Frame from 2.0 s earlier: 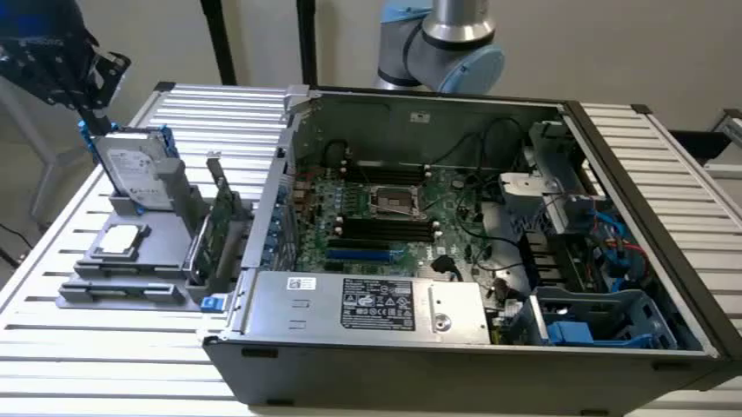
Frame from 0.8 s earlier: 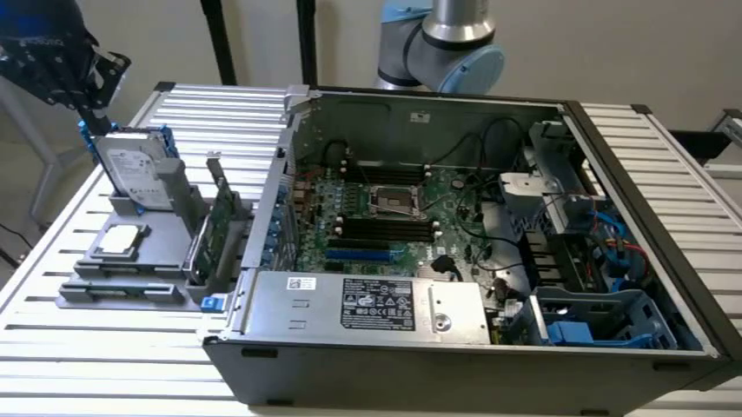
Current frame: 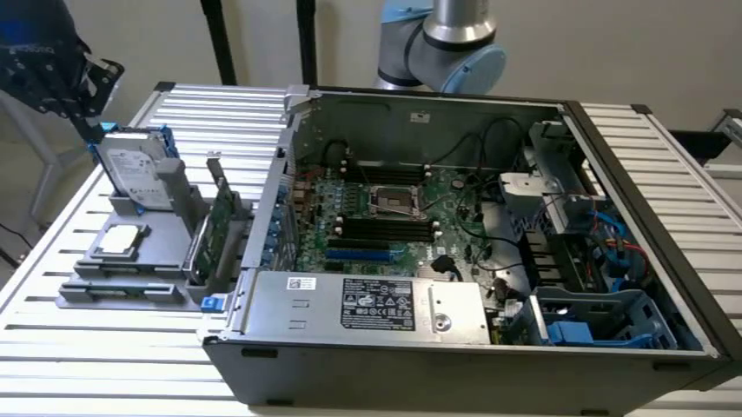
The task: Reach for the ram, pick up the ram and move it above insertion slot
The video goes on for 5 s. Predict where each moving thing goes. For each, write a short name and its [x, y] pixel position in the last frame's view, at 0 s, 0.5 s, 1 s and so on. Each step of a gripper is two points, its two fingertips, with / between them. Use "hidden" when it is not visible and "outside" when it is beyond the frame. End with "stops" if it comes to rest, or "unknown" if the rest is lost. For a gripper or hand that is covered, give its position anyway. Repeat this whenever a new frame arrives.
gripper: [100, 138]/[99, 138] [92, 150]/[91, 150] [83, 164]/[82, 164] [74, 177]/[74, 177] [69, 186]/[68, 186] stops

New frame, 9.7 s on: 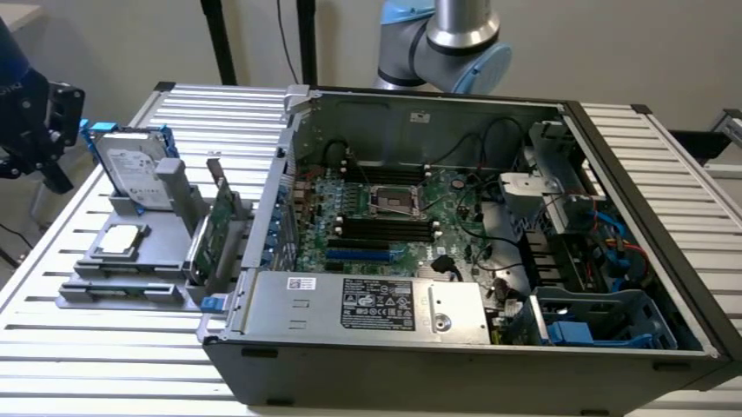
gripper: [65, 190]/[65, 190] [68, 191]/[67, 191] [70, 191]/[70, 192] [71, 193]/[70, 193] [71, 194]/[71, 195] [72, 195]/[71, 196] [72, 196]/[72, 196] [74, 193]/[70, 199] [79, 190]/[68, 209] [83, 195]/[70, 218] [86, 203]/[73, 226]

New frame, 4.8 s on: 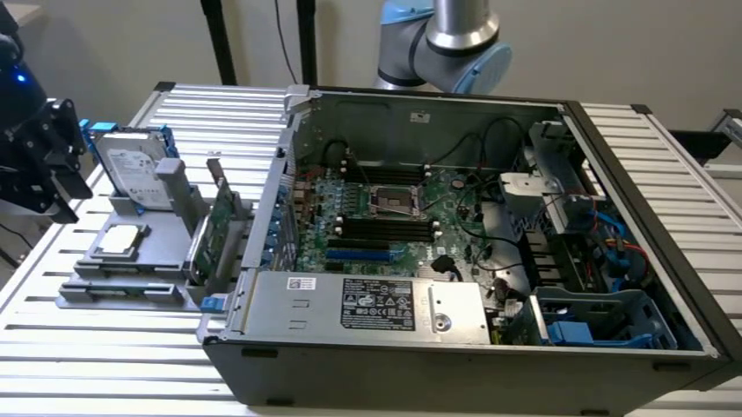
gripper: [85, 199]/[72, 223] [87, 207]/[75, 231] [90, 215]/[78, 238] [93, 221]/[81, 245] [96, 228]/[84, 251] [99, 234]/[88, 258] [103, 240]/[92, 264] [107, 246]/[96, 270] [111, 251]/[100, 275] [114, 257]/[104, 281] [117, 263]/[107, 286]

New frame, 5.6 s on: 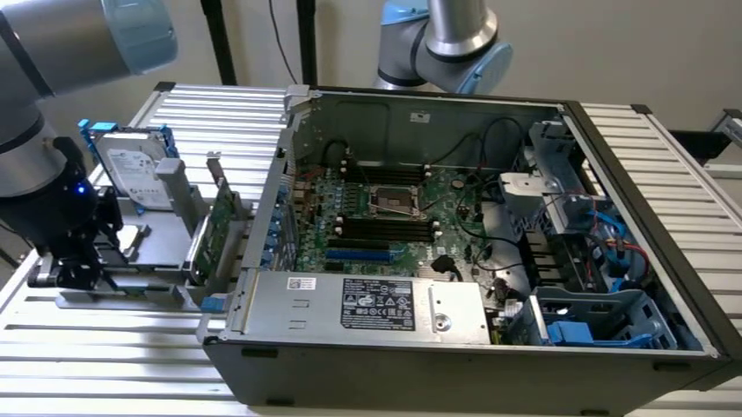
gripper: [119, 269]/[110, 293] [122, 274]/[112, 298] [126, 279]/[117, 302] [128, 282]/[119, 306] [129, 284]/[120, 307] [129, 285]/[120, 307] [126, 294]/[124, 299] stops

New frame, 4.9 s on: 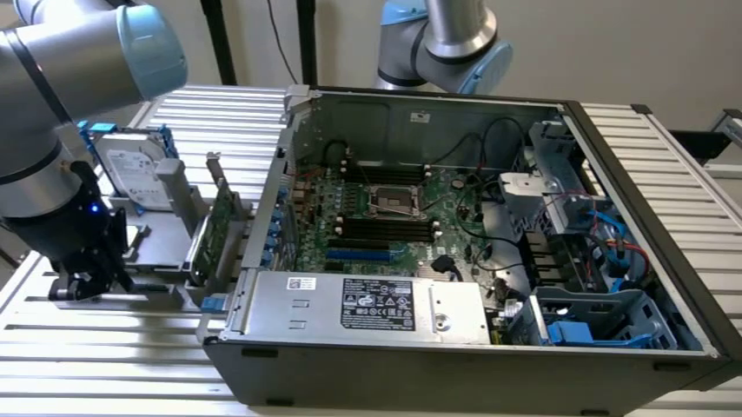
green RAM stick: [115, 287] [110, 282] [104, 275] [100, 265] [107, 255] [116, 243] [125, 231] [133, 218] [141, 204] [151, 188] [163, 181]
gripper: [123, 292]/[123, 294] [120, 287]/[119, 290] [115, 279]/[114, 282] [110, 269]/[109, 271] [117, 258]/[116, 260] [129, 246]/[128, 249] [141, 234]/[140, 237] [154, 220]/[153, 223] [164, 206]/[163, 208] [175, 190]/[175, 192] [190, 181]/[189, 183]

